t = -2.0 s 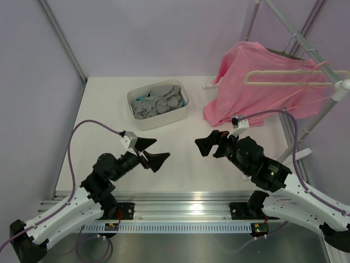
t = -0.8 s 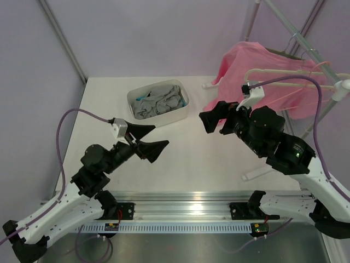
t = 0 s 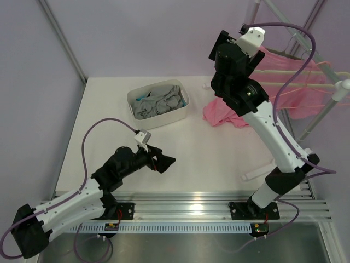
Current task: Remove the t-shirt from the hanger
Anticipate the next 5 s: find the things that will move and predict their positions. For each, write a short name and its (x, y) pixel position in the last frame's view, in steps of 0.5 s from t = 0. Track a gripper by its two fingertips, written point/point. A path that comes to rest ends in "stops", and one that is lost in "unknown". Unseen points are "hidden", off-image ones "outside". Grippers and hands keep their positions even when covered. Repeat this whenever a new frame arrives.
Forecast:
pink t-shirt: (262, 85) (262, 85) (262, 85) (263, 84) (256, 78) (255, 76) (251, 77) (249, 75) (243, 76) (236, 79) (229, 81)
grey-brown hanger: (282, 58) (282, 58) (282, 58) (283, 56) (277, 43) (275, 38) (273, 39) (271, 37) (260, 36) (244, 35) (232, 35)
robot's left gripper: (162, 150)/(175, 158) (169, 153)/(179, 161) (170, 153)/(179, 162) (170, 153)/(179, 162) (169, 152)/(178, 162) (168, 153)/(178, 162) (167, 153)/(177, 162) (167, 152)/(177, 161) (166, 152)/(177, 161) (165, 152)/(176, 160) (162, 149)/(173, 157)
robot's right gripper: (225, 46)/(248, 58) (226, 28)/(244, 42) (237, 38)/(251, 52) (244, 38)/(253, 47) (248, 45)/(249, 46) (248, 45)/(249, 46) (251, 42)/(252, 43) (250, 38)/(251, 39) (246, 36)/(247, 37) (230, 35)/(231, 36) (215, 39)/(217, 39)

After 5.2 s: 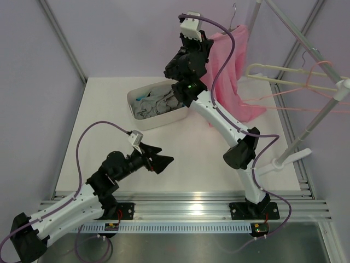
pink t-shirt: (226, 82) (221, 84) (216, 87) (211, 103) (210, 134) (204, 154) (199, 163) (195, 166) (195, 167) (193, 168) (182, 167)
grey-brown hanger: (229, 36) (219, 38) (219, 38) (214, 61) (200, 112) (192, 136) (185, 146) (182, 150) (181, 154) (179, 155) (166, 158)
robot's left gripper: (162, 149)/(173, 157) (147, 143)/(159, 151) (142, 134)/(157, 141) (139, 125)/(151, 136) (156, 126)/(165, 144) (172, 126)/(178, 145) (186, 138)/(186, 152) (188, 148)/(187, 152) (186, 149)/(185, 152) (186, 151)/(185, 152) (173, 152)/(173, 152)
robot's right gripper: (212, 40)/(213, 40) (202, 44)/(203, 44) (206, 39)/(208, 39) (228, 66)/(229, 66) (227, 119)/(228, 118) (231, 142)/(231, 142) (224, 147)/(225, 146) (225, 148)/(225, 147) (226, 150)/(226, 149) (224, 151)/(227, 144) (216, 154)/(223, 144)

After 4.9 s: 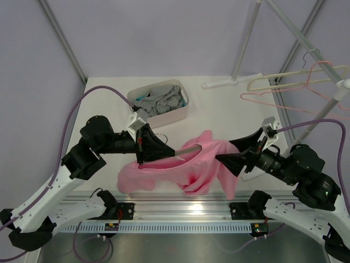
pink t-shirt: (183, 167) (180, 167) (180, 163) (175, 160) (164, 165) (160, 164) (159, 163) (159, 162) (164, 165) (177, 136) (202, 115)
grey-brown hanger: (167, 158) (158, 158) (152, 159) (146, 152) (142, 141) (140, 113) (143, 103) (131, 93) (119, 93) (125, 120) (123, 138)
robot's left gripper: (175, 152)/(175, 153) (162, 153)/(162, 153) (156, 153)/(157, 154) (137, 151)/(137, 152) (129, 142)/(129, 143) (126, 120)/(126, 120) (129, 110)/(130, 111) (118, 107)/(119, 108) (108, 110)/(109, 110) (114, 130)/(115, 130) (110, 146)/(110, 147)
robot's right gripper: (216, 155)/(225, 142) (226, 141)/(226, 141) (223, 122)/(223, 122) (218, 120)/(218, 120) (196, 127)/(196, 127) (183, 128)/(183, 128) (177, 131)/(177, 131) (179, 125)/(179, 125) (176, 123)/(176, 123) (199, 80)/(199, 80) (204, 80)/(204, 80)

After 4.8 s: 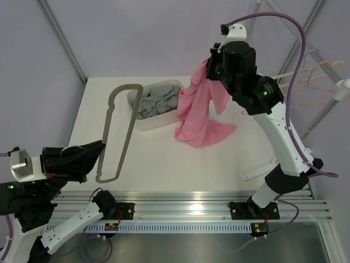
pink t-shirt: (202, 108) (202, 130) (199, 138) stops
grey-brown hanger: (119, 133) (132, 151) (138, 172) (146, 177) (151, 181) (153, 181) (156, 180) (160, 174) (174, 160) (194, 120) (212, 95)
robot's left gripper: (103, 142)/(103, 142) (119, 154)/(119, 155) (129, 170)/(129, 171) (144, 177)/(144, 177) (153, 174)/(153, 175) (155, 174)/(155, 175) (157, 173)/(157, 173) (156, 162)/(159, 178) (145, 146)/(155, 161) (152, 146)/(166, 153) (151, 148)/(166, 151)
robot's right gripper: (208, 63)/(208, 63) (191, 117)/(193, 117) (183, 106)/(203, 98) (189, 135)/(198, 115) (181, 171)/(180, 152) (171, 178)/(170, 163) (169, 177)/(169, 176) (171, 176)/(171, 176) (184, 165)/(184, 165) (199, 128)/(199, 128) (216, 94)/(216, 94)

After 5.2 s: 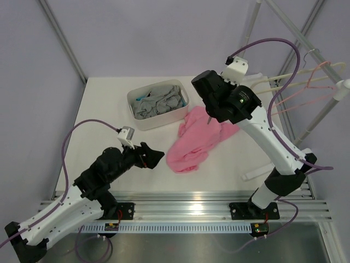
grey-brown hanger: (219, 90) (230, 75) (238, 64) (245, 57) (255, 53) (271, 50) (281, 49) (282, 50) (284, 52) (283, 54) (281, 56)
robot's left gripper: (149, 149)/(164, 152) (149, 148)/(164, 151) (149, 150)/(165, 153) (151, 149)/(166, 153) (153, 150)/(168, 155) (156, 151)/(171, 157) (158, 152)/(172, 158) (158, 152)/(171, 158) (157, 152)/(171, 158) (159, 152)/(171, 161) (149, 137)/(162, 146)
robot's right gripper: (223, 91)/(223, 91) (224, 81)/(224, 81) (230, 67)/(230, 67) (240, 61)/(240, 61) (248, 56)/(248, 56) (265, 54)/(265, 54) (271, 54)/(271, 54) (260, 48)/(269, 65) (267, 40)/(284, 59) (244, 68)/(265, 76) (209, 108)/(228, 106)

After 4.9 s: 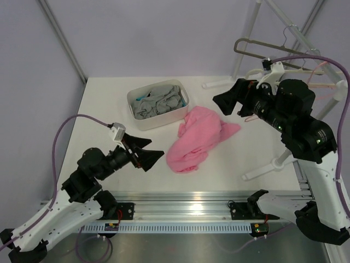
pink t-shirt: (199, 138) (199, 138) (199, 138) (199, 138) (190, 144) (163, 115) (151, 93) (152, 82) (155, 91) (157, 98) (159, 95)
robot's left gripper: (152, 140)/(164, 151) (164, 140)/(180, 147) (184, 129)/(201, 135) (186, 135)/(202, 141) (188, 143)/(189, 143) (153, 93)/(154, 93) (144, 75)/(145, 75) (149, 57)/(150, 57) (147, 81)/(148, 81) (152, 89)/(153, 89) (159, 93)/(160, 93)
robot's right gripper: (216, 97)/(235, 96) (209, 135)/(227, 130) (223, 142)/(239, 133) (230, 146)/(245, 135) (234, 147)/(249, 136) (236, 147)/(252, 136) (237, 149)/(252, 137) (235, 149)/(250, 137) (232, 148)/(247, 136) (232, 150)/(246, 138) (236, 150)/(250, 138)

